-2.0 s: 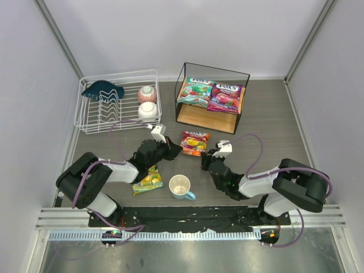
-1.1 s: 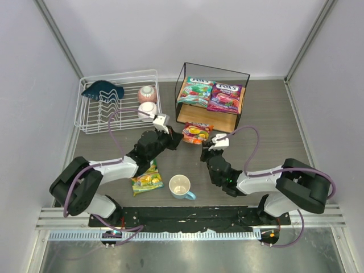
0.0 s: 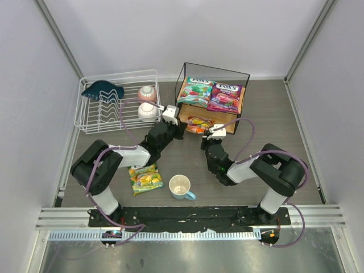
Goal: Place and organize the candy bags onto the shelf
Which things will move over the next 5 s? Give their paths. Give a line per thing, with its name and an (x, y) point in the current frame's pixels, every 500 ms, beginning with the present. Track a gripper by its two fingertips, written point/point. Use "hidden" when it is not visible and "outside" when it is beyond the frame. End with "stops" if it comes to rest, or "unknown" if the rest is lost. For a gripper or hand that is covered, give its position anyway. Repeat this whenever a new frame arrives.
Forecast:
red-orange candy bag: (199, 125) (199, 122) (197, 119) (195, 116) (194, 114) stops
robot's left gripper: (187, 123)/(187, 123) (186, 124)/(186, 124) (183, 118)/(184, 118) (183, 116)/(183, 116) (184, 115)/(184, 115) (182, 114)/(183, 114) (179, 115)/(185, 115) (177, 119)/(186, 119) (177, 122)/(187, 122) (167, 125)/(178, 124) (137, 147)/(155, 140)
robot's right gripper: (206, 130)/(206, 130) (206, 130)/(206, 130) (202, 126)/(202, 126) (200, 124)/(200, 124) (201, 123)/(201, 123) (199, 122)/(199, 122) (197, 122)/(199, 122) (196, 126)/(202, 127) (199, 128)/(206, 128) (198, 130)/(205, 130) (177, 141)/(183, 138)

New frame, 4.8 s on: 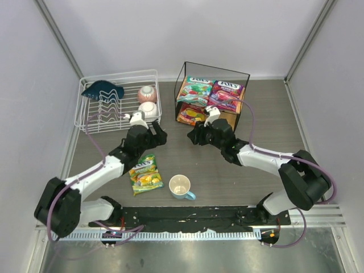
green-yellow candy bag: (145, 175) (145, 175) (145, 175) (145, 175) (145, 175) (145, 175) (152, 171) (174, 157) (181, 154) (187, 152) (187, 152)
robot's left gripper: (150, 137)/(166, 133) (126, 154)/(143, 144) (118, 161)/(135, 150) (117, 163)/(133, 151) (116, 163)/(132, 151) (115, 163)/(131, 151) (115, 163)/(132, 151) (126, 157)/(144, 149) (139, 156)/(156, 152) (145, 157)/(162, 154) (152, 161)/(168, 161)
robot's right gripper: (188, 135)/(194, 133) (163, 154)/(172, 149) (155, 167)/(164, 162) (150, 168)/(158, 163) (148, 167)/(155, 163) (151, 165)/(151, 165) (160, 161)/(160, 161) (187, 148)/(187, 148) (197, 145)/(197, 145) (198, 145)/(206, 145) (203, 161)/(211, 162)

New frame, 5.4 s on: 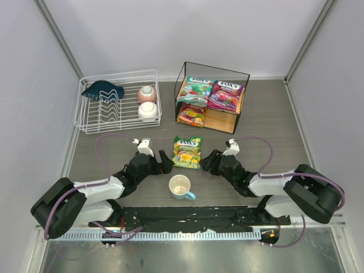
green-yellow candy bag: (187, 152) (187, 152) (187, 152) (187, 152) (187, 152) (187, 152) (187, 152) (186, 152) (185, 152) (186, 153) (195, 149)
robot's left gripper: (157, 162)/(173, 162) (160, 160)/(176, 160) (166, 159)/(181, 159) (171, 159)/(182, 160) (173, 160)/(180, 160) (172, 160)/(182, 160) (172, 161)/(180, 162) (175, 162)/(176, 162) (175, 162)/(176, 162) (176, 162)/(176, 163) (185, 159)/(186, 159)
robot's right gripper: (200, 161)/(208, 163) (193, 161)/(201, 163) (195, 162)/(197, 162) (195, 162)/(195, 162) (195, 162)/(195, 162) (196, 162)/(196, 162) (196, 162)/(196, 162) (193, 161)/(198, 162) (193, 161)/(198, 163) (195, 164)/(195, 164) (206, 160)/(206, 160)

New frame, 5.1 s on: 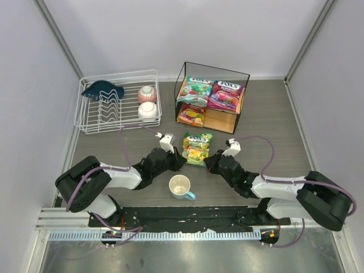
green-yellow candy bag: (196, 149) (205, 141) (211, 131) (215, 122) (216, 120) (217, 118) stops
robot's left gripper: (186, 159)/(186, 159) (193, 152)/(193, 153) (200, 139)/(201, 139) (203, 130)/(203, 130) (206, 127)/(206, 128) (208, 126)/(208, 126) (208, 123)/(209, 123) (206, 122)/(210, 123) (205, 125)/(211, 126) (203, 130)/(209, 131) (203, 137)/(210, 139)
robot's right gripper: (206, 159)/(206, 159) (214, 154)/(214, 154) (221, 141)/(221, 141) (223, 132)/(223, 132) (225, 129)/(225, 129) (226, 128)/(227, 128) (228, 126)/(228, 126) (226, 125)/(228, 126) (224, 124)/(231, 127) (225, 120)/(233, 124) (229, 127)/(237, 131)

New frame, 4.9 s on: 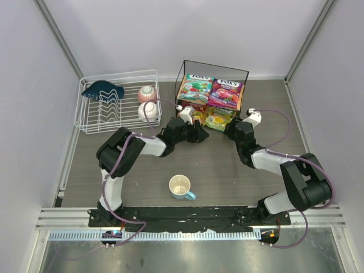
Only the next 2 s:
robot's left gripper: (203, 133)/(209, 135) (197, 142)/(206, 145) (162, 142)/(177, 144) (138, 155)/(157, 154) (129, 163)/(148, 159)
robot's right gripper: (228, 125)/(236, 128) (230, 134)/(239, 137) (231, 148)/(240, 151) (228, 154)/(241, 161) (230, 156)/(243, 162)

